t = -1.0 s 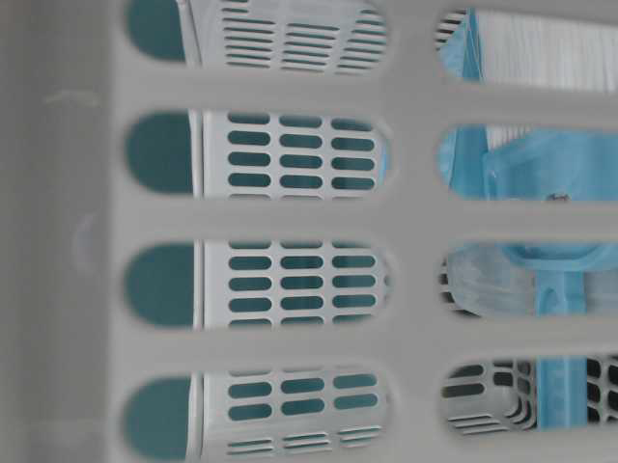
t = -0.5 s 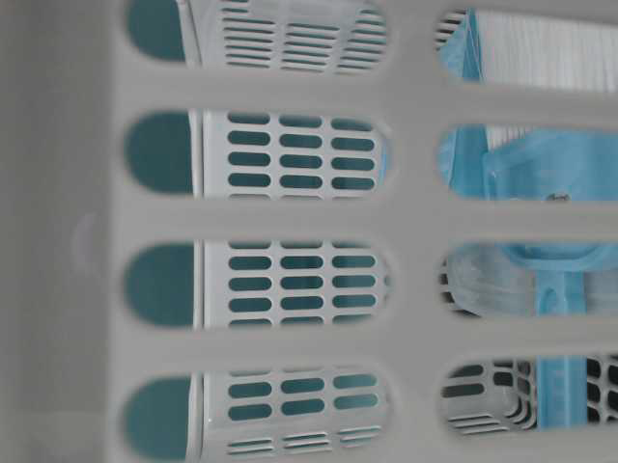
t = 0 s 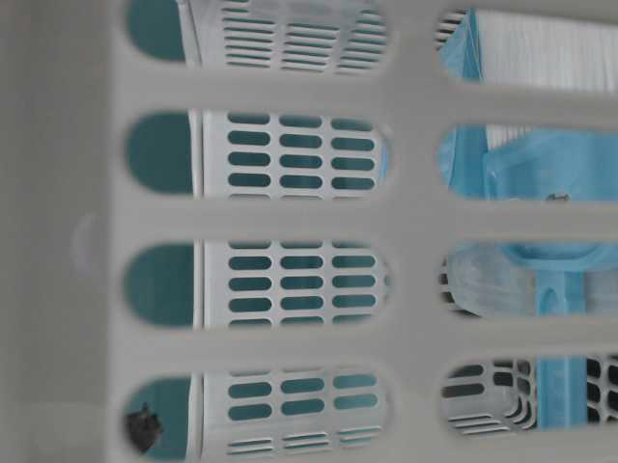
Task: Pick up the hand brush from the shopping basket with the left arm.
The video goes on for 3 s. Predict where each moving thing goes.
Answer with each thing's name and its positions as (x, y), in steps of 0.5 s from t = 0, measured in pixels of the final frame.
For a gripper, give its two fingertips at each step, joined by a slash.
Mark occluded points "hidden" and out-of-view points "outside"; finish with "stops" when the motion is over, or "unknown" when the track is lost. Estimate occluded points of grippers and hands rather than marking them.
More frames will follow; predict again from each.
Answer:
blue hand brush: (558, 183) (558, 183) (558, 183) (558, 183) (535, 185) (474, 189) (425, 193)
left gripper: (147, 411)/(159, 426) (239, 379)/(241, 385) (491, 374)/(495, 392) (561, 381)/(599, 391) (494, 393)/(563, 390) (411, 400)/(471, 401) (343, 405)/(396, 410)

